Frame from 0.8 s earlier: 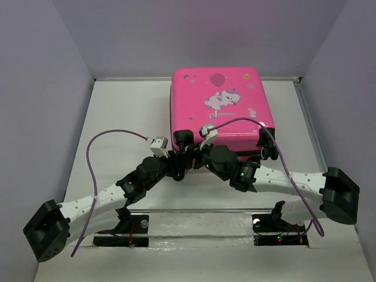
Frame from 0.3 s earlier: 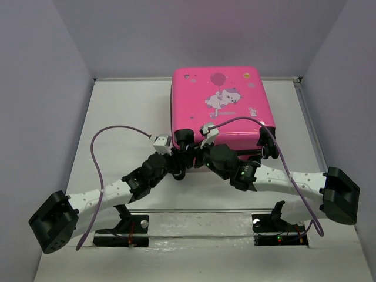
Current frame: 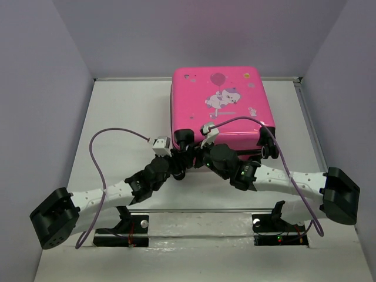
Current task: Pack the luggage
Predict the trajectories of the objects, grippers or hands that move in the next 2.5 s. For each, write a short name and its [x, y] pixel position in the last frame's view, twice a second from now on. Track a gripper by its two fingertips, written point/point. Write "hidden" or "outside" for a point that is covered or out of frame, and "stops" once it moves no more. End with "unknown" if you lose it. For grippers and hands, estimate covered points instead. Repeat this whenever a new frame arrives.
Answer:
robot's left gripper: [181, 156]/[188, 156] [187, 156]/[187, 156] [179, 156]/[179, 156] [154, 146]/[154, 146] [143, 129]/[158, 125] [127, 128]/[142, 127]
robot's right gripper: [179, 151]/[190, 146] [179, 150]/[189, 146] [184, 151]/[194, 147] [188, 154]/[198, 150] [176, 158]/[194, 149] [218, 146]/[234, 134]

